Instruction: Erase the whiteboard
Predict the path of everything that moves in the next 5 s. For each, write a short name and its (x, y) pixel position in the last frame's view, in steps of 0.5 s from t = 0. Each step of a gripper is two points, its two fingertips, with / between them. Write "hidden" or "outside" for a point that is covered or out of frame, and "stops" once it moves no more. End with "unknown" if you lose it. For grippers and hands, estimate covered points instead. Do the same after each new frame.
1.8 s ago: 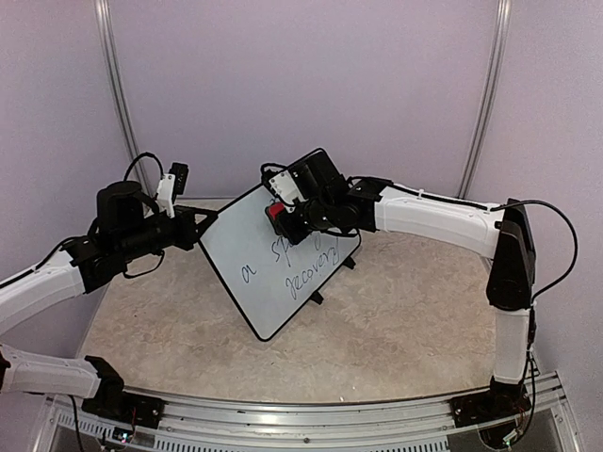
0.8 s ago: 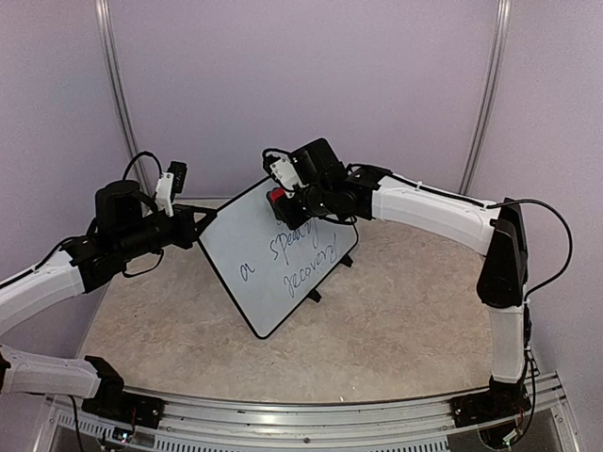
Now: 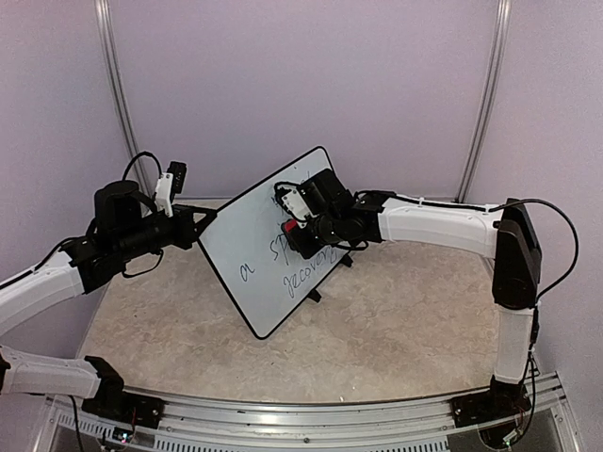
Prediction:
red eraser: (292, 233) (285, 217) (293, 241) (282, 211) (286, 213) (284, 201) (284, 216) (282, 221) (284, 218) (287, 217) (283, 200)
robot's right gripper: (292, 242)/(300, 236) (284, 227)/(292, 221) (291, 250)/(299, 244) (281, 214)/(290, 208) (288, 223)/(297, 217) (286, 211)/(294, 205) (282, 215)/(290, 208) (288, 233)/(296, 226) (276, 206)/(284, 199) (292, 226)/(300, 219) (284, 207)/(293, 200)

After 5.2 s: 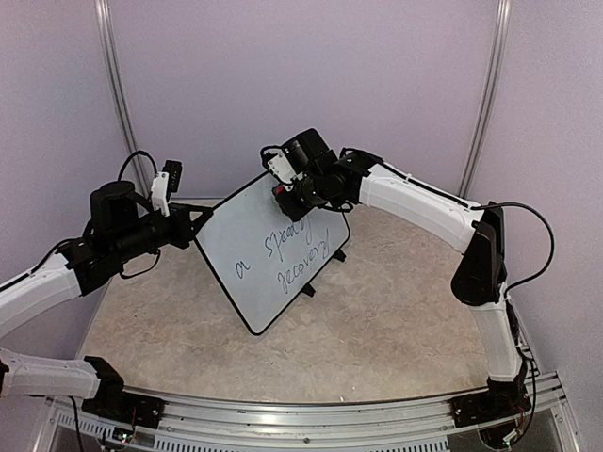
whiteboard with black frame: (273, 238) (273, 238) (274, 238) (274, 238) (273, 240) (247, 249) (209, 247) (188, 257) stops
red eraser: (282, 197) (279, 190) (282, 196) (291, 222) (301, 225) (306, 222) (306, 254) (316, 250) (322, 256) (326, 258) (318, 255)
wire easel stand: (301, 253) (301, 253) (301, 253) (301, 253) (301, 252) (295, 243) (274, 233) (267, 237) stops
robot's left gripper: (211, 211)/(212, 211) (211, 211)/(212, 211) (212, 211)/(213, 211) (213, 211)/(214, 211) (213, 209)/(218, 210) (212, 207)/(218, 209) (211, 206)/(218, 208) (211, 205)/(218, 208) (209, 204)/(217, 207) (210, 205)/(218, 207) (273, 220)/(286, 224)
robot's right gripper: (283, 206)/(292, 199) (281, 199)/(289, 192) (283, 206)/(292, 199) (291, 230)/(299, 223) (304, 230)/(313, 222) (308, 232)/(317, 224) (308, 265)/(315, 259) (319, 262)/(327, 256) (320, 268)/(331, 260) (311, 284)/(338, 263) (297, 288)/(320, 257)

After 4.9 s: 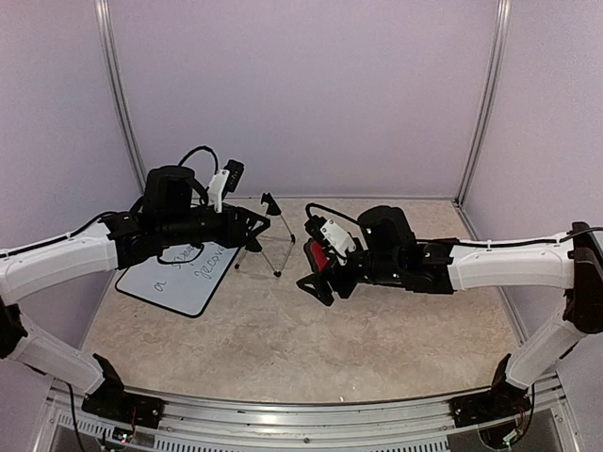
red eraser: (318, 255) (321, 257) (322, 254) (326, 260) (332, 272) (297, 298) stops
wire easel stand: (267, 237) (267, 237) (267, 237) (267, 237) (267, 237) (267, 237) (267, 237) (267, 237) (267, 237) (271, 236) (283, 219)
robot's left gripper: (256, 219)/(269, 223) (301, 246)/(315, 250) (312, 251)/(313, 251) (306, 260)/(310, 261) (312, 267)/(326, 273) (314, 268)/(327, 273) (238, 222)/(258, 219) (226, 233)/(248, 230) (240, 240)/(260, 235) (250, 239)/(259, 237) (264, 222)/(275, 223)
robot's right gripper: (299, 283)/(323, 253) (299, 287)/(325, 252) (304, 283)/(331, 249) (322, 271)/(353, 239) (336, 250)/(371, 226) (330, 264)/(361, 243) (332, 258)/(365, 240) (332, 258)/(366, 240) (334, 258)/(367, 240) stops

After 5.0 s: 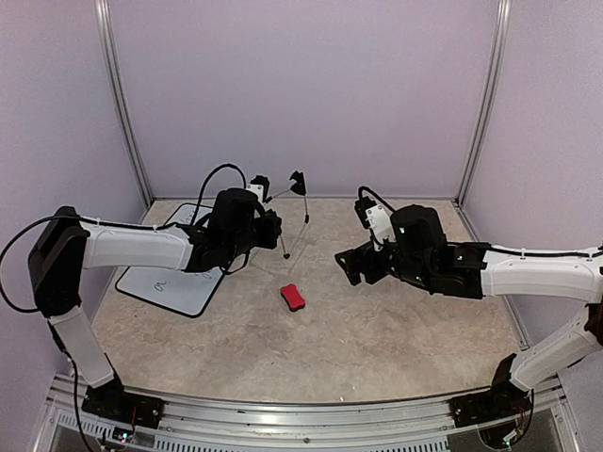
wire easel stand: (284, 218) (318, 231) (326, 247) (329, 258) (336, 267) stops
robot's left gripper: (267, 220)/(278, 222) (305, 236)/(316, 243) (317, 241)/(329, 252) (327, 256)/(336, 270) (327, 265)/(347, 295) (292, 239)/(323, 261) (162, 179)/(192, 169) (127, 233)/(153, 217) (124, 242)/(149, 227) (127, 252)/(152, 238) (141, 249)/(161, 237)
robot's right gripper: (338, 256)/(372, 239) (358, 235)/(394, 221) (368, 227)/(405, 216) (368, 230)/(405, 218) (368, 231)/(405, 220) (356, 237)/(392, 224) (271, 218)/(305, 207) (211, 238)/(244, 233) (224, 261)/(254, 260) (226, 265)/(254, 268) (231, 265)/(260, 268)

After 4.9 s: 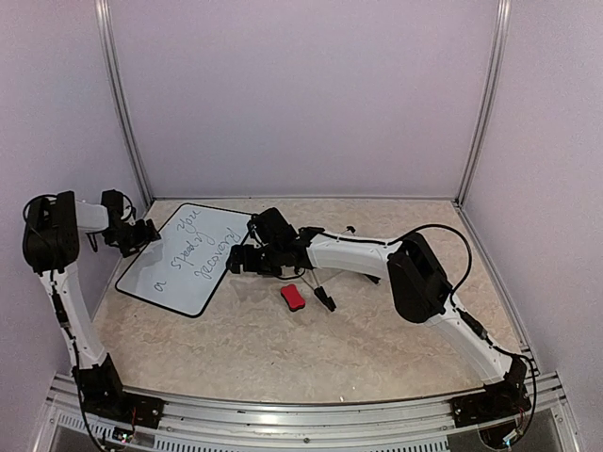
whiteboard with black frame: (188, 257) (207, 259) (237, 261) (249, 261) (252, 261) (253, 261) (258, 261) (260, 258) (262, 253) (265, 239) (267, 230)
red eraser: (293, 298) (293, 298) (300, 298) (314, 299) (321, 299) (321, 299) (330, 297) (337, 292) (341, 289) stops
wire easel stand: (336, 267) (339, 267) (343, 265) (355, 265) (355, 265) (356, 265) (357, 264) (362, 260) (365, 258) stops
robot's left gripper: (139, 250)/(160, 237) (164, 248)/(184, 239) (189, 257)/(206, 245) (196, 260)/(211, 246) (199, 262)/(214, 248) (198, 268)/(217, 254) (203, 279)/(221, 262) (208, 279)/(221, 259) (210, 269)/(218, 247) (212, 245)/(216, 224) (216, 223)/(215, 204)
robot's right gripper: (229, 265)/(258, 268) (253, 258)/(284, 263) (260, 256)/(291, 263) (257, 250)/(279, 263) (262, 233)/(290, 241) (284, 248)/(314, 253) (282, 250)/(310, 256) (285, 243)/(311, 251) (286, 241)/(311, 248) (288, 238)/(313, 246) (289, 235)/(313, 246)

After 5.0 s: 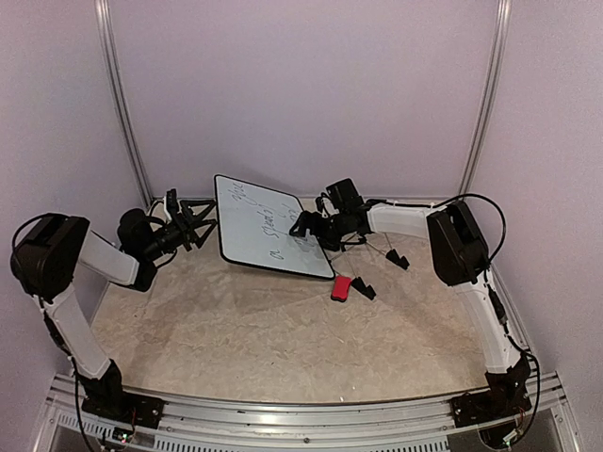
whiteboard with black frame: (268, 230) (234, 258) (231, 259) (231, 259) (231, 259) (244, 258) (251, 258) (248, 260) (246, 258) (243, 251) (240, 246)
robot's left gripper: (217, 222)/(215, 203) (248, 227)/(243, 209) (208, 222)/(218, 202) (164, 258)/(187, 243) (172, 281)/(197, 269) (195, 278)/(217, 265) (202, 277)/(221, 261) (198, 284)/(213, 265) stops
robot's right gripper: (289, 235)/(313, 246) (265, 254)/(288, 264) (271, 253)/(294, 262) (272, 247)/(297, 256) (266, 249)/(293, 259) (272, 242)/(299, 254) (280, 236)/(303, 249) (280, 233)/(299, 249) (280, 225)/(296, 243) (277, 210)/(289, 226) (276, 200)/(283, 215)

